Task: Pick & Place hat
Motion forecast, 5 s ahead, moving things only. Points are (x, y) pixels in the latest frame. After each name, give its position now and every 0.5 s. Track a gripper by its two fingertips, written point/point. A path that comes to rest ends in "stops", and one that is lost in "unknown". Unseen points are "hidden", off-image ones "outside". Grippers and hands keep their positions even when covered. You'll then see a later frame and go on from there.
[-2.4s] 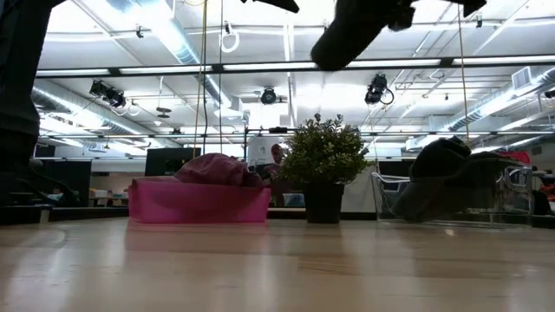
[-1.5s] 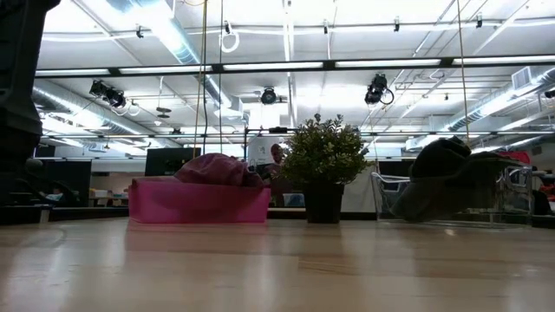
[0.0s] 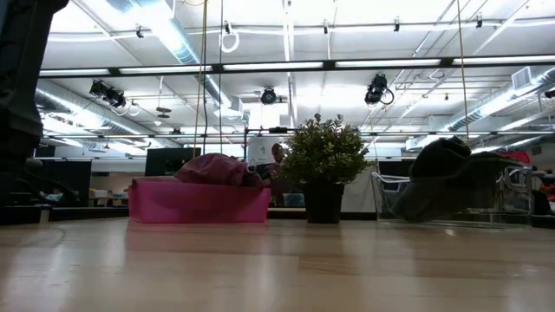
dark baseball cap: hidden hidden hidden hidden (338, 1) (364, 9) (394, 53) (407, 106) (414, 129) (418, 149) (417, 163)
left gripper: outside outside outside outside outside (286, 24)/(300, 4) (274, 35)/(288, 24) (272, 38)/(285, 30) stops
right gripper: outside outside outside outside outside outside (385, 26)/(393, 30) (391, 68)/(398, 71) (401, 94)/(408, 96) (410, 114)/(417, 116) (415, 135)/(421, 137)

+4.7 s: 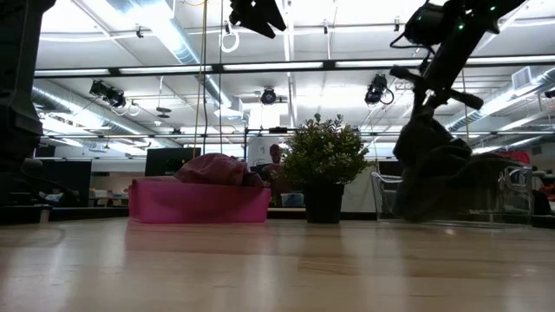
dark baseball cap: (420, 158) (415, 166) (415, 167) (413, 168) (411, 168) stops
left gripper: (274, 37)/(285, 29) (274, 37)/(285, 29) (274, 37)/(285, 29) (274, 38)/(285, 30) (273, 39)/(284, 30) (283, 29)/(290, 12) outside outside outside (185, 6)/(186, 4) (167, 19)/(166, 14)
right gripper: (413, 123)/(420, 125) (416, 143)/(422, 145) (415, 144)/(428, 146) (422, 109)/(438, 118) (429, 75)/(447, 90) (440, 51)/(443, 56) (446, 48)/(449, 52) stops

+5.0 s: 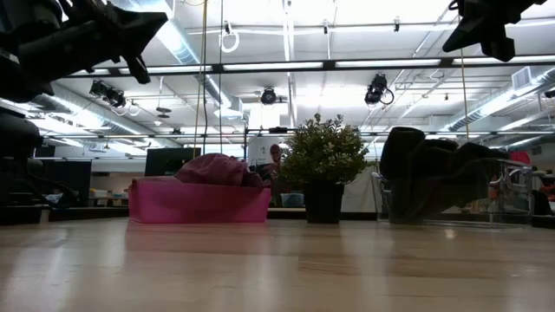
left gripper: (167, 19)/(166, 14) (164, 41)/(163, 35) (168, 71)/(167, 66) (168, 95)/(167, 90) (166, 97)/(165, 91) (166, 94)/(165, 88) stops
right gripper: (443, 48)/(447, 52) (443, 48)/(447, 52) (443, 48)/(447, 52) (443, 48)/(447, 52) (440, 38)/(443, 42) (430, 12)/(432, 17) (440, 10)/(441, 16) (476, 12)/(477, 18) (481, 26)/(481, 31) (472, 41)/(472, 46) (474, 75)/(474, 80)

